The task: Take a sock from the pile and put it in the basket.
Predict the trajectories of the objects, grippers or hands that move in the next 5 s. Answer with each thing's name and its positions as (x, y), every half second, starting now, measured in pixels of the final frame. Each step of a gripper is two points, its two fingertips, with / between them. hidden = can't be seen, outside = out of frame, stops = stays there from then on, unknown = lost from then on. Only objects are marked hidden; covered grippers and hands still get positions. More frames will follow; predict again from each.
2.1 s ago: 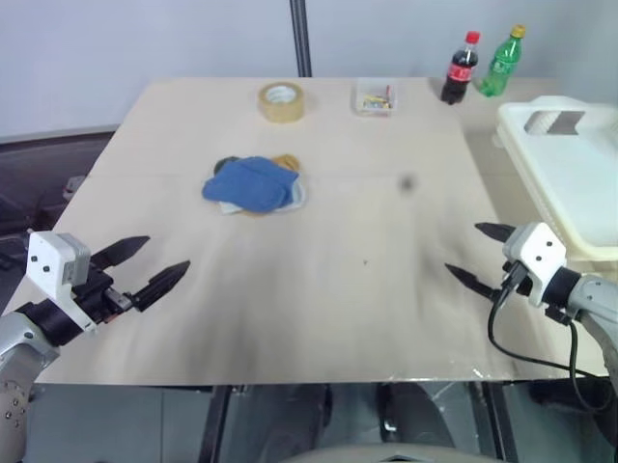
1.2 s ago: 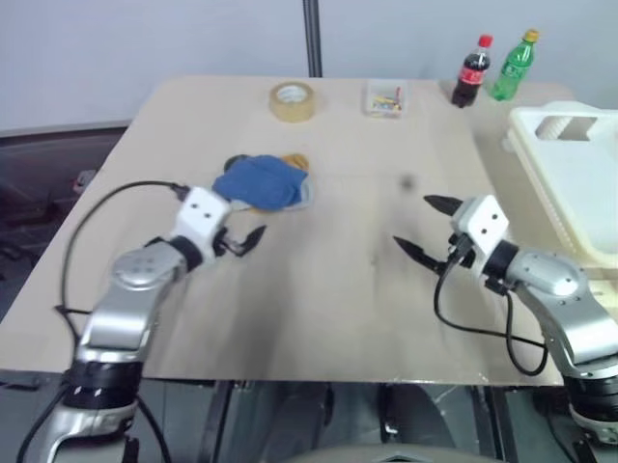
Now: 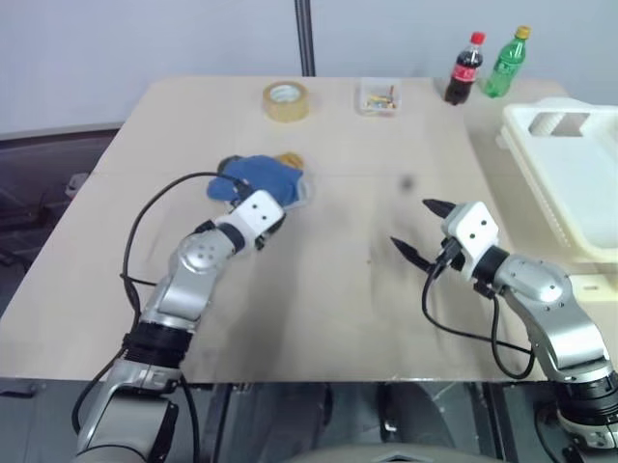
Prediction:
blue sock: (248, 185) (248, 186) (289, 208) (351, 241) (370, 252) (374, 252) (340, 244) (306, 245) (348, 273) (356, 274) (354, 284)
left gripper: (251, 195)/(287, 212) (264, 199)/(275, 205) (313, 216)/(318, 220) (369, 232)/(377, 240) (336, 216)/(358, 234) (319, 226)/(338, 239) (302, 226)/(306, 229) (286, 220)/(291, 226) (346, 244)/(351, 253) (320, 260)/(324, 265) (304, 251)/(319, 266)
right gripper: (422, 201)/(390, 237) (423, 201)/(391, 238) (427, 205)/(395, 242) (433, 211)/(400, 246) (433, 217)/(403, 255) (435, 227)/(407, 267) (438, 227)/(407, 267) (435, 226)/(403, 265) (427, 234)/(397, 267) (400, 257)/(386, 278) (404, 269)/(392, 290)

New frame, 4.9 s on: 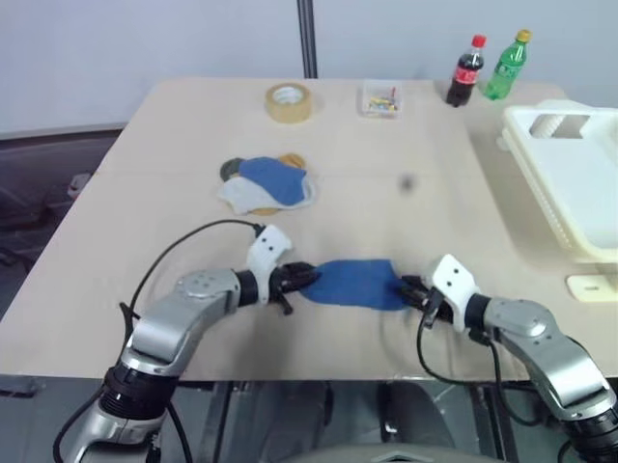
blue sock: (276, 179) (276, 176) (275, 174) (293, 179) (289, 180) (289, 177) (337, 177) (326, 177) (261, 163) stops
light gray sock: (266, 195) (267, 192) (267, 190) (287, 191) (282, 192) (285, 191) (332, 189) (317, 194) (250, 188) stops
mustard yellow sock: (269, 182) (270, 180) (269, 178) (285, 181) (282, 181) (284, 181) (296, 180) (279, 180) (222, 166) stops
dark green sock: (252, 176) (252, 176) (251, 176) (268, 180) (266, 180) (267, 180) (279, 184) (267, 180) (220, 162) stops
left gripper: (317, 268)/(321, 274) (295, 221)/(309, 234) (284, 184)/(297, 195) (302, 182)/(325, 198) (292, 185)/(323, 199) (301, 184)/(325, 198) (351, 181)/(361, 187) (334, 192)/(341, 197) (259, 183)/(269, 189) (258, 186)/(286, 200) (260, 184)/(295, 200)
right gripper: (401, 278)/(396, 288) (408, 249)/(393, 271) (414, 223)/(395, 246) (415, 223)/(396, 246) (415, 223)/(396, 246) (417, 224)/(398, 246) (422, 225)/(402, 246) (429, 222)/(407, 243) (423, 218)/(402, 239) (417, 221)/(397, 242) (418, 223)/(399, 244)

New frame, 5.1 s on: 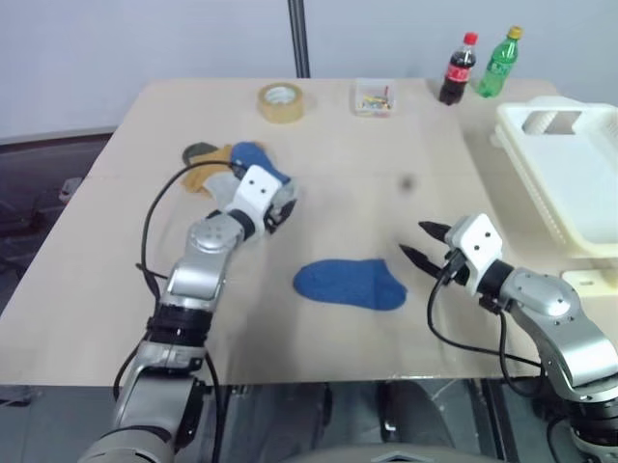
blue sock: (260, 165) (261, 166) (262, 166) (292, 173) (384, 202) (396, 210) (394, 206) (399, 205) (399, 220) (390, 219) (376, 220)
left gripper: (261, 183)/(296, 200) (247, 182)/(281, 196) (265, 181)/(272, 184) (300, 178)/(305, 182) (386, 190)/(393, 197) (342, 167)/(358, 179) (347, 178)/(362, 189) (352, 180)/(356, 183) (349, 184)/(364, 193) (348, 189)/(358, 197) (337, 199)/(341, 203)
right gripper: (418, 223)/(399, 244) (417, 223)/(398, 245) (419, 220)/(397, 244) (430, 205)/(397, 240) (448, 199)/(411, 229) (428, 199)/(396, 221) (428, 207)/(406, 229) (426, 212)/(420, 220) (423, 226)/(418, 231) (418, 227)/(414, 232) (409, 230)/(405, 235)

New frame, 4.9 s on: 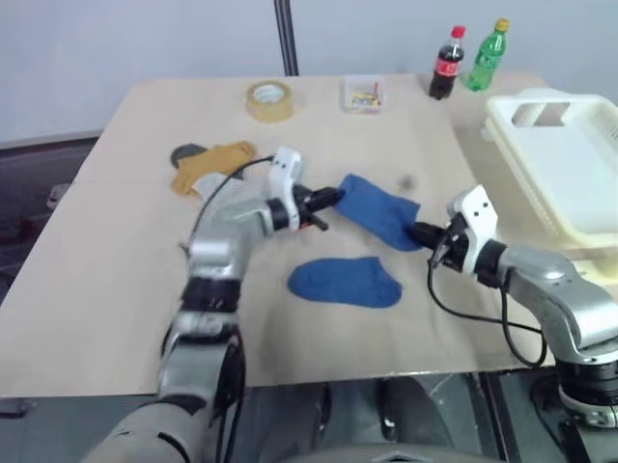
blue sock: (346, 282) (351, 282) (356, 283) (356, 283) (357, 284) (358, 286) (368, 286) (380, 286) (391, 283) (391, 275) (367, 275)
blue sock: (379, 212) (368, 249) (363, 272) (360, 271) (356, 273) (358, 275) (368, 274) (380, 273) (390, 271) (390, 266) (385, 264)
light gray sock: (238, 194) (248, 192) (256, 191) stops
mustard yellow sock: (211, 167) (221, 164) (228, 163) (228, 163) (229, 163) (231, 163) (232, 162) (234, 161) (234, 162) (232, 162) (229, 163)
dark green sock: (206, 164) (216, 162) (223, 159) (223, 159) (224, 160) (226, 160) (227, 159) (228, 159) (228, 159) (227, 158) (223, 159)
left gripper: (340, 190)/(344, 194) (325, 233)/(329, 237) (305, 259)/(324, 270) (292, 273)/(314, 292) (299, 275)/(320, 294) (305, 277)/(325, 295) (345, 277)/(360, 294) (392, 274)/(402, 289) (420, 274)/(428, 289) (381, 259)/(394, 282) (329, 275)/(349, 306)
right gripper: (410, 225)/(407, 230) (404, 251)/(400, 257) (398, 266)/(394, 272) (386, 261)/(382, 266) (366, 269)/(362, 274) (367, 280)/(363, 284) (380, 282)/(376, 288) (396, 285)/(392, 294) (411, 280)/(403, 298) (406, 256)/(385, 284) (395, 243)/(367, 267)

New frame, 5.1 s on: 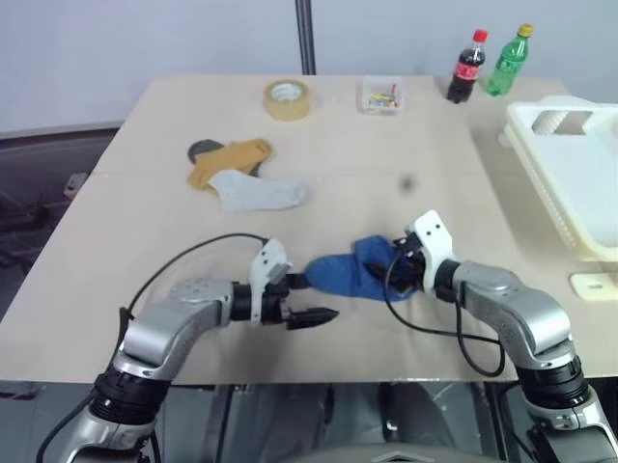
blue sock: (361, 276) (373, 270) (381, 268) (385, 271) (385, 270) (381, 263) (378, 258) (379, 257) (381, 260) (379, 265) (414, 241)
blue sock: (384, 264) (385, 263) (386, 263) (390, 267) (388, 265) (384, 259) (381, 254) (381, 253) (383, 256) (381, 262) (416, 237)
left gripper: (319, 281)/(340, 313) (343, 251)/(364, 283) (362, 248)/(380, 284) (371, 256)/(386, 298) (363, 250)/(373, 291) (365, 251)/(378, 292) (364, 248)/(378, 288) (367, 244)/(379, 284) (377, 252)/(391, 294) (355, 260)/(369, 300) (333, 244)/(349, 281)
right gripper: (393, 241)/(363, 263) (408, 231)/(377, 261) (409, 240)/(382, 272) (419, 246)/(390, 280) (427, 247)/(399, 279) (418, 241)/(391, 268) (414, 228)/(385, 257) (415, 219)/(384, 255) (418, 233)/(390, 262) (402, 249)/(380, 266) (429, 232)/(411, 244)

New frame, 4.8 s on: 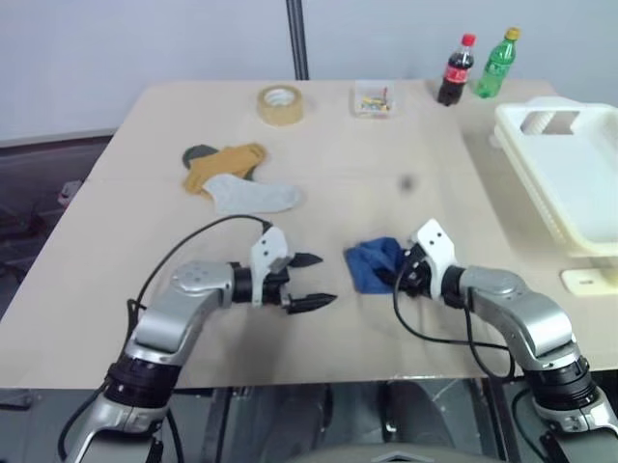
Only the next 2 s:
blue sock: (378, 267) (468, 202) (559, 136) (557, 152) (556, 152)
blue sock: (380, 263) (470, 198) (560, 133) (559, 150) (557, 150)
mustard yellow sock: (222, 168) (218, 168) (214, 169) (211, 171) (210, 172)
dark green sock: (216, 164) (212, 164) (209, 165) (205, 167) (204, 168)
left gripper: (323, 259)/(338, 296) (347, 221)/(365, 259) (370, 182)/(392, 222) (366, 181)/(389, 218) (344, 195)/(366, 230)
right gripper: (394, 258)/(375, 271) (482, 191)/(466, 203) (571, 124)/(558, 134) (577, 140)/(552, 146) (550, 159)/(502, 171)

